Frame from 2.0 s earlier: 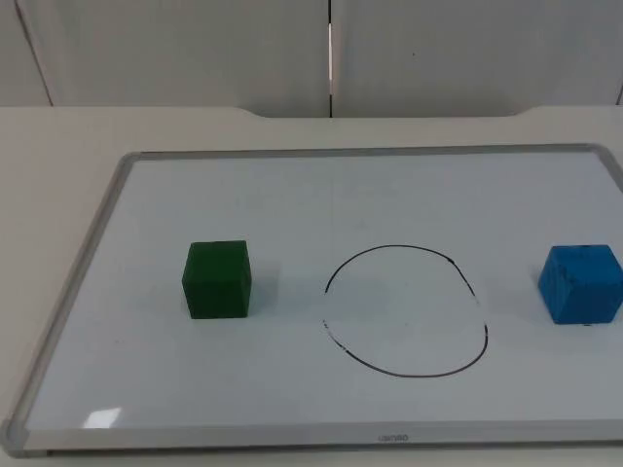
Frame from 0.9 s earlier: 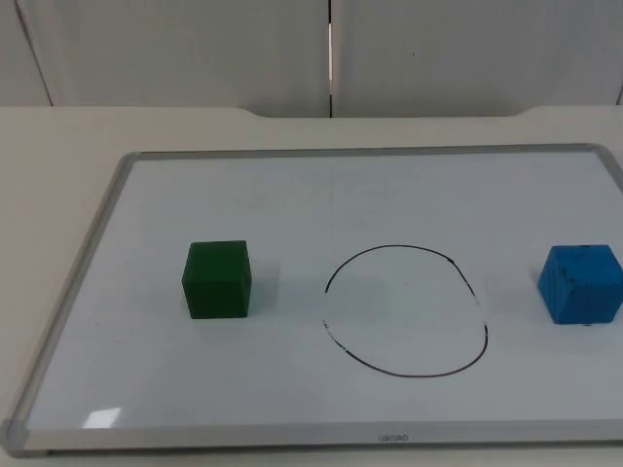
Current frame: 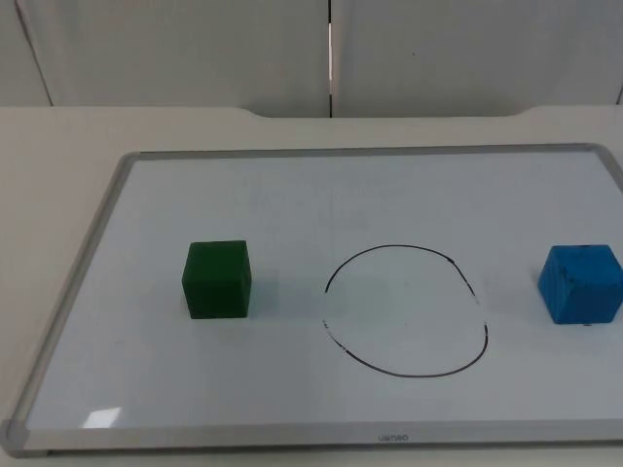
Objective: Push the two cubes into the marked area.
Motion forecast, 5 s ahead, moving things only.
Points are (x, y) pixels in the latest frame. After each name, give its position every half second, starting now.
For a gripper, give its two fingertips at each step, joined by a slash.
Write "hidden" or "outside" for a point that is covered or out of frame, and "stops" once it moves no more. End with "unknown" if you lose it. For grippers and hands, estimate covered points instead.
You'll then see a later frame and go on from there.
green cube: (217, 279) (217, 279) (217, 279) (217, 279) (217, 279) (217, 279) (217, 279) (217, 279) (221, 280) (227, 282) (245, 285)
robot's left gripper: outside outside outside outside (76, 194)/(76, 194) (120, 243)/(120, 243) (143, 271)/(143, 271) (174, 287)/(174, 287) (186, 289)/(186, 289) (195, 291)/(195, 291) (213, 294)/(213, 294)

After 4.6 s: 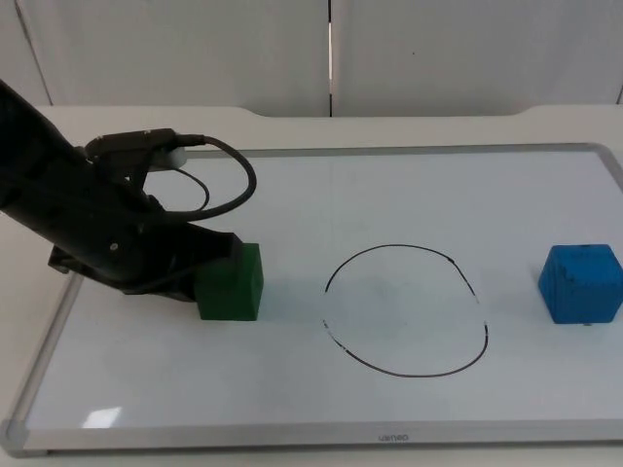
green cube: (229, 282) (249, 286) (269, 289) (286, 291) (297, 291) (313, 292) (334, 292) (344, 293) (357, 291) (371, 288) (372, 288)
robot's left gripper: (195, 291)/(195, 291) (221, 295)/(221, 295) (233, 298)/(233, 298) (254, 303)/(254, 303) (258, 302)/(258, 302) (292, 296)/(292, 296) (292, 296)/(292, 296) (301, 301)/(301, 301) (323, 301)/(323, 301) (335, 279)/(335, 279) (312, 245)/(312, 245)

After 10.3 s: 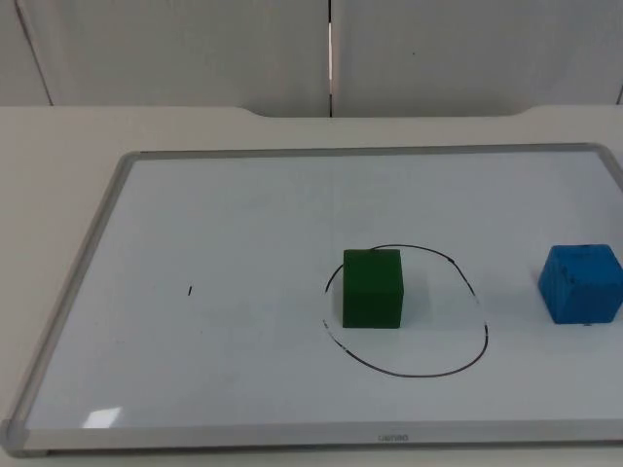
blue cube: (582, 284) (582, 284) (582, 284) (582, 284) (580, 284) (567, 285) (538, 287) (534, 286) (525, 288) (506, 290) (494, 292)
robot's right gripper: outside outside outside outside outside outside (585, 291)/(585, 291) (581, 283)/(582, 283) (581, 286)/(582, 286) (547, 284)/(548, 284) (545, 284)/(545, 284)

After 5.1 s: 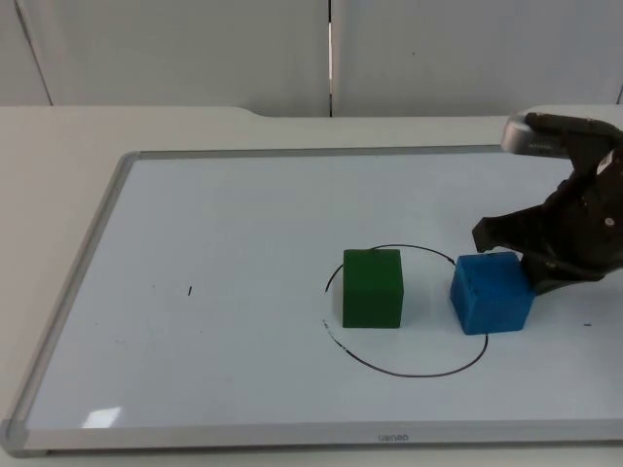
blue cube: (493, 293) (476, 297) (461, 300) (444, 307) (429, 310) stops
robot's right gripper: (538, 286)/(538, 286) (524, 289)/(524, 289) (515, 290)/(515, 290) (497, 299)/(497, 299) (482, 308)/(483, 308) (553, 160)/(554, 160) outside outside stops

